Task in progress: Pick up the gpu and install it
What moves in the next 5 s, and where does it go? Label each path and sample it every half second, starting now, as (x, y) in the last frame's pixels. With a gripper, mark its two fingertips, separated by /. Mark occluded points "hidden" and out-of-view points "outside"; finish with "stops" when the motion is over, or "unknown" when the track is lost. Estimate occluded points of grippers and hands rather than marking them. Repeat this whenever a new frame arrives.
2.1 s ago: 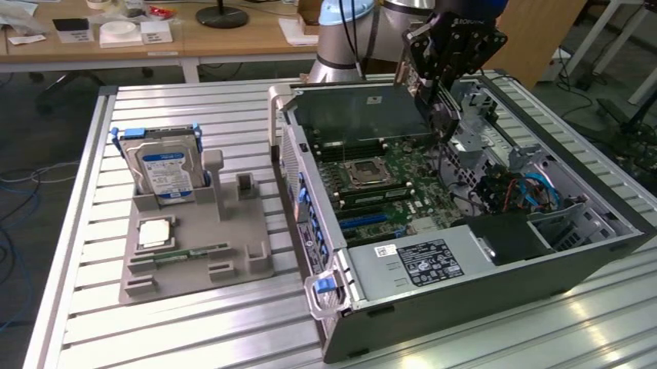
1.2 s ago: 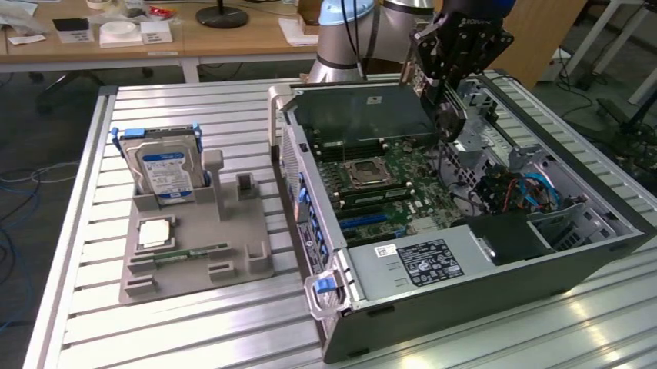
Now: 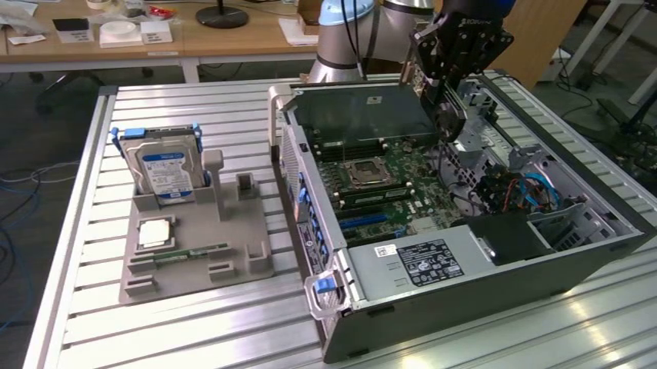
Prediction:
graphics card: (435, 96) (442, 96) (449, 95) (455, 94) (462, 93) (468, 92) (470, 92) (472, 92) (473, 92) stops
gripper: (444, 96)/(433, 97) (448, 96)/(438, 97) (456, 95)/(446, 96) (463, 94)/(453, 95) (469, 94)/(459, 95) (476, 93)/(466, 94) (483, 92)/(473, 93) stops

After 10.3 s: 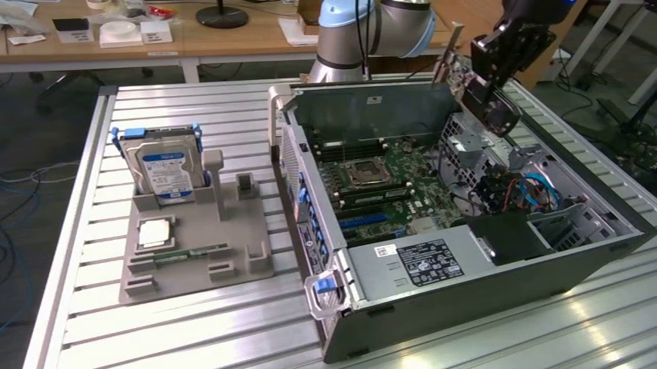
graphics card: (479, 93) (477, 94) (475, 94) (473, 94) (471, 95) (469, 95) (468, 96) (467, 97) stops

